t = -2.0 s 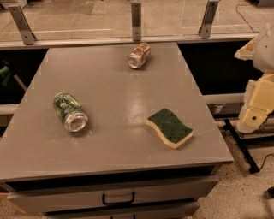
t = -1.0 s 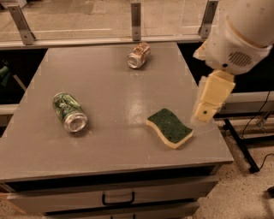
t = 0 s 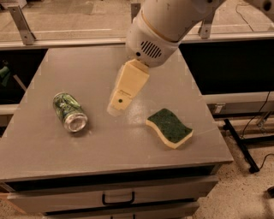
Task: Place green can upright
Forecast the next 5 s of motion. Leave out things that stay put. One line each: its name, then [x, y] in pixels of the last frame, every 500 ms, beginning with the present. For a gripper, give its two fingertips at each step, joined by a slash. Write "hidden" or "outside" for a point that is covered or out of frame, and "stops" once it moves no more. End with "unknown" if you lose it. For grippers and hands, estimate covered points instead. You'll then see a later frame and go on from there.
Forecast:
green can: [70, 112] [70, 112] [70, 112] [70, 112] [70, 112] [70, 112] [70, 112] [70, 112] [72, 112] [79, 107] [81, 106]
robot gripper: [113, 112]/[131, 50] [97, 105]/[120, 50] [84, 104]/[110, 54] [73, 101]/[107, 57] [63, 98]/[106, 61] [56, 100]/[106, 71] [52, 105]/[105, 78] [45, 112]/[101, 85] [46, 118]/[93, 94] [62, 116]/[90, 98] [68, 113]/[89, 97]

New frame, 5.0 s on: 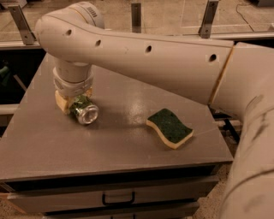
green can: [81, 106] [82, 106] [82, 102] [82, 89] [83, 62] [83, 49] [83, 47] [85, 48] [90, 55] [94, 63] [98, 69]
robot gripper: [68, 113]/[89, 97] [69, 112]/[90, 96] [68, 108]/[89, 92] [67, 95]/[88, 79] [66, 67]/[87, 50] [66, 53]/[84, 37] [66, 51]/[84, 35] [68, 52]/[85, 36] [75, 57]/[90, 39] [79, 66]/[92, 47] [83, 71]/[96, 52]

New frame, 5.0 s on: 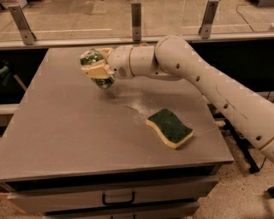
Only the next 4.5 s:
green can: [98, 69] [99, 69] [98, 66] [98, 67] [99, 69] [100, 72] [100, 77] [105, 77] stops
robot gripper: [83, 71]/[96, 52] [85, 70]/[97, 51] [86, 68]/[97, 49] [86, 69]/[97, 50] [86, 71]/[98, 52] [86, 74]/[99, 55] [85, 79]/[100, 58] [90, 90]/[107, 54] [102, 90]/[124, 49] [110, 89]/[135, 47]

